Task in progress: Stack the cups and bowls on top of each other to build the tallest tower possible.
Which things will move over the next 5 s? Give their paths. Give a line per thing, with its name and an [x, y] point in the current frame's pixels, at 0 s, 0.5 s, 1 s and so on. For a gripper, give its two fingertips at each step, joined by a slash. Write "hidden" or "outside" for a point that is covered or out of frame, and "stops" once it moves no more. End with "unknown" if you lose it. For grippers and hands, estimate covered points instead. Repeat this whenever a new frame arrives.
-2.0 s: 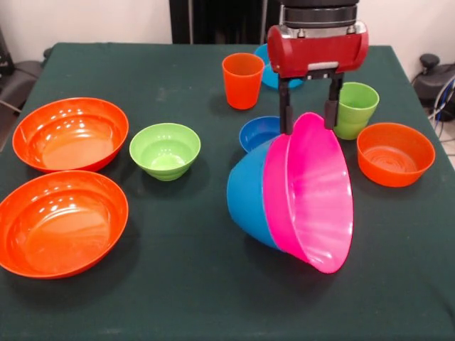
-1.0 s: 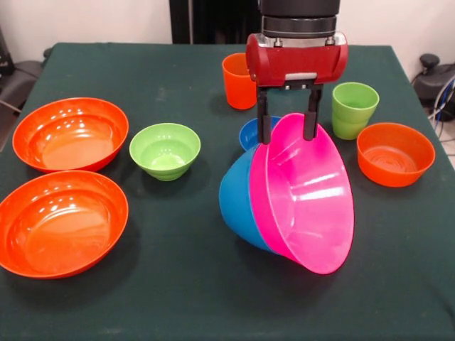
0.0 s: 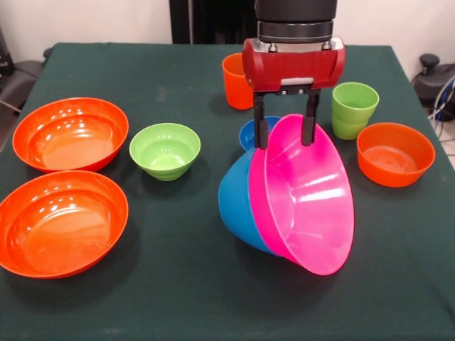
large pink bowl: [301, 194] [302, 191] [302, 188] [301, 185] [303, 170] [299, 168] [291, 167] [266, 166] [255, 166] [262, 165] [257, 165]
large blue bowl: [258, 199] [259, 197] [259, 196] [259, 196] [261, 194] [260, 193] [256, 193] [242, 195] stops
gripper: [306, 143]/[272, 146] [299, 150]/[266, 152] [289, 156]/[256, 158] [268, 158]/[253, 159] [251, 159]/[251, 159] [248, 160]/[248, 160] [243, 160]/[243, 160] [198, 159]/[198, 159] [190, 159]/[190, 159] [202, 161]/[202, 161] [198, 161]/[198, 161]

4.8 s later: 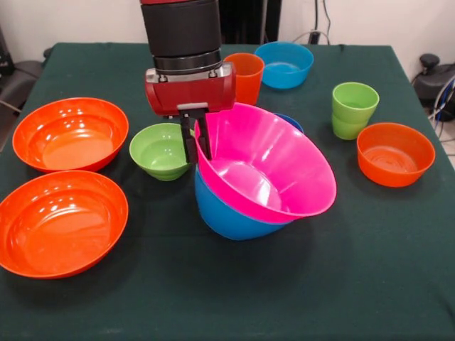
large pink bowl: [264, 164] [248, 167] [238, 169] [233, 171] [232, 172] [232, 172] [232, 172] [230, 171] [221, 173] stops
large blue bowl: [243, 193] [231, 197] [224, 199] stops
gripper: [202, 161]/[202, 161] [180, 163]/[180, 163] [172, 163]/[171, 163] [193, 160]/[162, 164] [196, 159]/[165, 162] [197, 159]/[166, 162] [197, 159]/[166, 163] [189, 139]/[158, 144] [159, 112]/[128, 117] [163, 98]/[130, 104] [177, 92]/[144, 99]

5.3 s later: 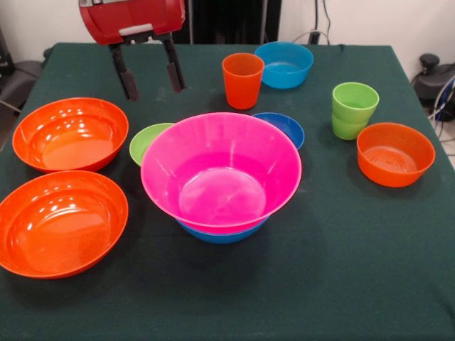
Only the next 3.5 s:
gripper: [177, 88]/[143, 95] [192, 89]/[156, 96] [185, 126]/[145, 134] [169, 147]/[128, 157] [166, 131]/[126, 142] [139, 43]/[100, 51] outside outside

